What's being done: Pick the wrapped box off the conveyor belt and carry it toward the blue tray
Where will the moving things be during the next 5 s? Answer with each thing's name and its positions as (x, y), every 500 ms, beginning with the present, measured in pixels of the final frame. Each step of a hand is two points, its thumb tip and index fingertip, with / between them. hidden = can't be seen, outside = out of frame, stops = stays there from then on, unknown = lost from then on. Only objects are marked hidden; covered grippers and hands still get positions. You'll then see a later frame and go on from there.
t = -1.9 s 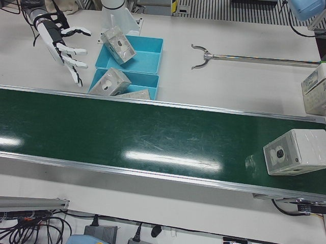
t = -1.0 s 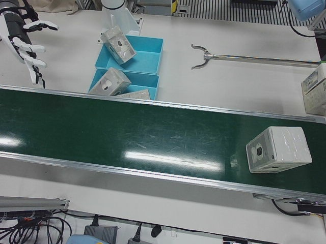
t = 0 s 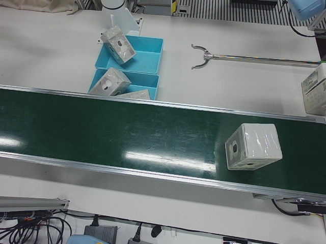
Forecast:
white plastic-wrapped box: (253, 146) (239, 145) (225, 143) (211, 141) (196, 140) (183, 138) (171, 137) (159, 136) (145, 134) (132, 132) (118, 131)

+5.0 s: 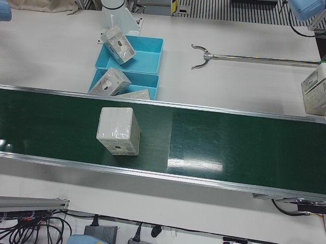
white plastic-wrapped box: (119, 131) (107, 129) (95, 128) (84, 126) (76, 125) (65, 124) (51, 123) (38, 121) (30, 120) (21, 119) (12, 118)

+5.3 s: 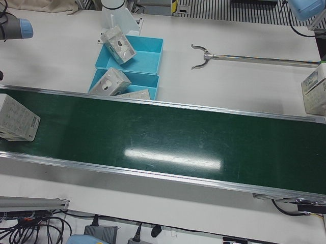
white plastic-wrapped box: (7, 117) (4, 117) (1, 116) (0, 111) (0, 101) (23, 72) (48, 42) (67, 25) (79, 22) (90, 19) (94, 21)
second white plastic-wrapped box: (320, 95) hidden hidden hidden hidden hidden hidden hidden hidden (318, 147) (310, 146)
five-fingered robot hand: outside outside outside outside outside outside outside (73, 14)/(69, 29) (84, 11)/(84, 26) (96, 8)/(99, 24) (100, 9)/(104, 26)

